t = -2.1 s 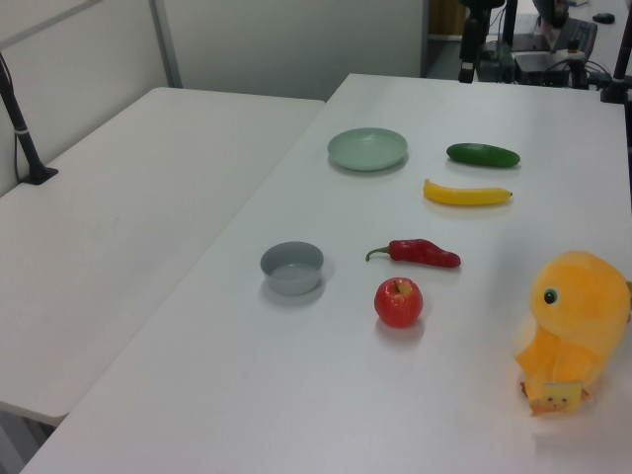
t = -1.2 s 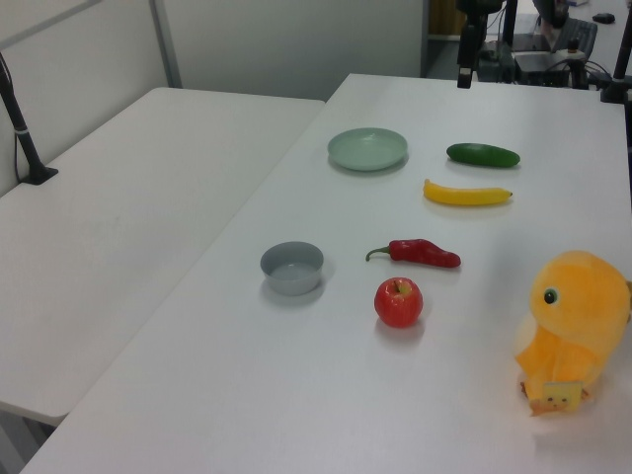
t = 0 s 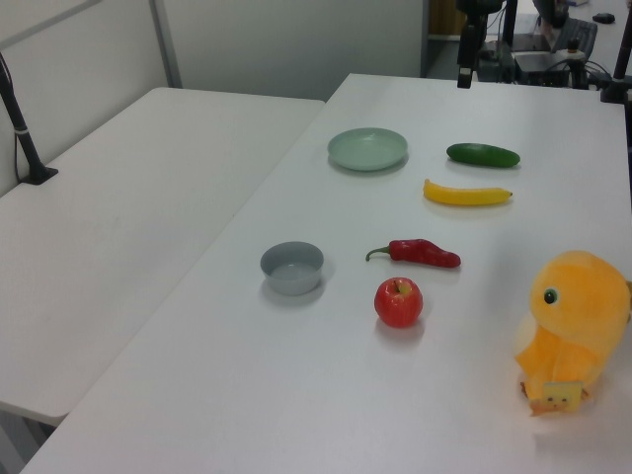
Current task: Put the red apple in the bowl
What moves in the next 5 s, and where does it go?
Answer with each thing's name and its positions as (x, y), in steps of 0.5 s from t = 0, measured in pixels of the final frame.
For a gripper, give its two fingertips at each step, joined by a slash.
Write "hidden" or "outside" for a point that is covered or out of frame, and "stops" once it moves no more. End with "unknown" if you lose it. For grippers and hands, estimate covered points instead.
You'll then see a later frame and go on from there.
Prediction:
gripper: (472, 71)/(464, 88) (472, 71)/(464, 88) (472, 71)/(464, 88) (472, 71)/(464, 88) (472, 71)/(464, 88) (472, 71)/(464, 87) (473, 70)/(464, 87) (474, 68)/(466, 85) (459, 96)/(458, 115) (440, 164)/(437, 187) (409, 216)/(401, 241)

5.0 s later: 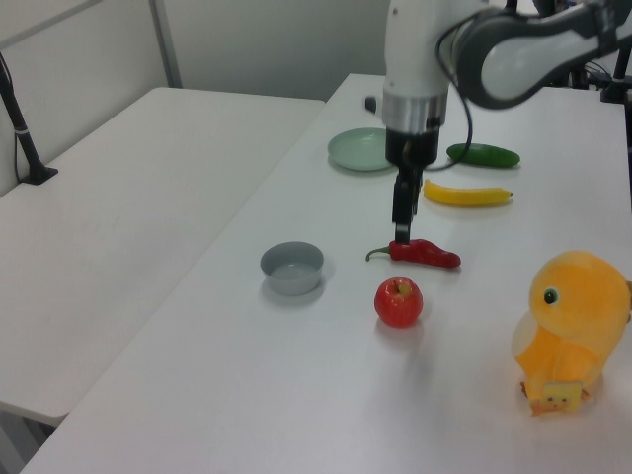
red apple: (398, 302) (398, 302) (398, 297) (397, 297) (383, 276) (347, 231) (308, 220) (287, 238) (287, 256) (286, 265) (285, 266)
gripper: (409, 213)/(401, 238) (411, 252)/(404, 282) (407, 271)/(401, 303) (409, 286)/(405, 317) (399, 280)/(395, 306) (361, 215)/(351, 236) (324, 220)/(312, 239) (301, 237)/(288, 255) (301, 255)/(288, 275) (299, 238)/(283, 262) (374, 108)/(356, 128)

